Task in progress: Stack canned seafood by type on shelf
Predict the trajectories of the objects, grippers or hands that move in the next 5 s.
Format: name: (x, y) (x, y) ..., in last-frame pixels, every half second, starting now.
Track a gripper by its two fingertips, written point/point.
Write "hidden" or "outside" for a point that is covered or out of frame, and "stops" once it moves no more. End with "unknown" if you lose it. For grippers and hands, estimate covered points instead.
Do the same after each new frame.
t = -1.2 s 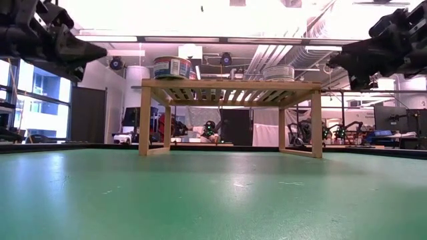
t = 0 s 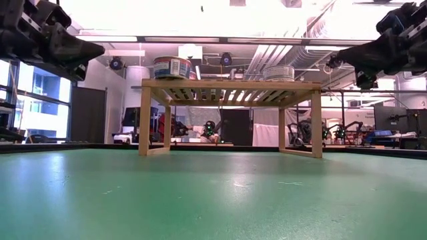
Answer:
robot's left gripper: (104, 51)/(104, 51) (109, 59)/(109, 59) (110, 61)/(110, 61) (98, 49)/(98, 49) stops

